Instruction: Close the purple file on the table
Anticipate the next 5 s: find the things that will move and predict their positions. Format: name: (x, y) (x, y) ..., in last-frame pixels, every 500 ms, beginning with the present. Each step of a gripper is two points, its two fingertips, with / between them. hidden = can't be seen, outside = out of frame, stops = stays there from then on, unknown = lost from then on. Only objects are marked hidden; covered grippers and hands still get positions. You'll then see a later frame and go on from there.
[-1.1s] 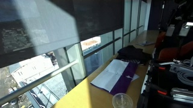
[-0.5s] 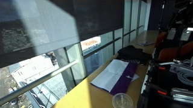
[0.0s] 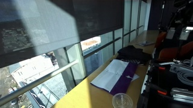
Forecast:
gripper: (169, 38)/(182, 40) (156, 43)/(160, 46) (140, 41)/(141, 44) (126, 44)/(124, 46) (123, 46)/(121, 49) (123, 47)/(121, 49) (123, 49)/(120, 50) (121, 56)/(118, 58) (120, 60)/(117, 61) (118, 61)/(116, 61) (116, 60)/(116, 60)

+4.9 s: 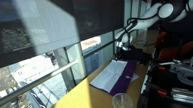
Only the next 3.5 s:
purple file with white pages: (115, 77) (117, 71) (121, 58) (123, 61) (121, 62) (120, 64) (120, 67) (120, 72)
gripper: (117, 61)/(117, 61) (115, 53)/(115, 53) (115, 42)/(115, 42) (115, 44)/(115, 44) (112, 46)/(112, 46) (109, 50)/(109, 50) (110, 47)/(109, 50) (123, 43)/(122, 46)

